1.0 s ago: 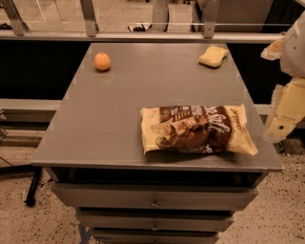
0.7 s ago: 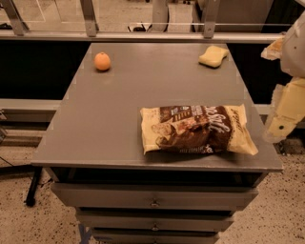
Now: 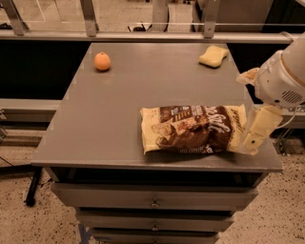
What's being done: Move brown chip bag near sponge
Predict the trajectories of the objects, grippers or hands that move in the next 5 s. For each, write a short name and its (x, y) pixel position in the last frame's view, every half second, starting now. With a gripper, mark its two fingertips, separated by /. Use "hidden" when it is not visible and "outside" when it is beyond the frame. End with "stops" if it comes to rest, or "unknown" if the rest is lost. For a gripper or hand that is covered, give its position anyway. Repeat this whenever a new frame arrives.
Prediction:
brown chip bag: (196, 130) (196, 130) (193, 128) (193, 124) (199, 117) (198, 115) (193, 106) (189, 86) (186, 66) (178, 54) (170, 41)
robot gripper with yellow fingers: (245, 151)/(238, 79) (224, 153)/(222, 95) (214, 141)/(215, 105) (212, 127)/(214, 105) (217, 113)/(220, 97) (215, 110)/(219, 95) (210, 102)/(213, 87) (205, 82)/(209, 69) (202, 63)/(205, 51) (193, 51)/(196, 40) (184, 39)/(187, 29)

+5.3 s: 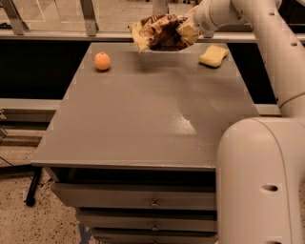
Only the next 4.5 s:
brown chip bag: (165, 33) (171, 37) (173, 42) (174, 43) (175, 44) (176, 44) stops
robot gripper with yellow fingers: (178, 30)/(181, 21) (183, 34)/(186, 25) (185, 39)/(187, 30) (185, 40)/(187, 31) (187, 45)/(191, 30) (189, 51)/(196, 29) (192, 58)/(201, 29) (214, 56)/(232, 19) (244, 57)/(266, 19) (266, 59)/(288, 22)

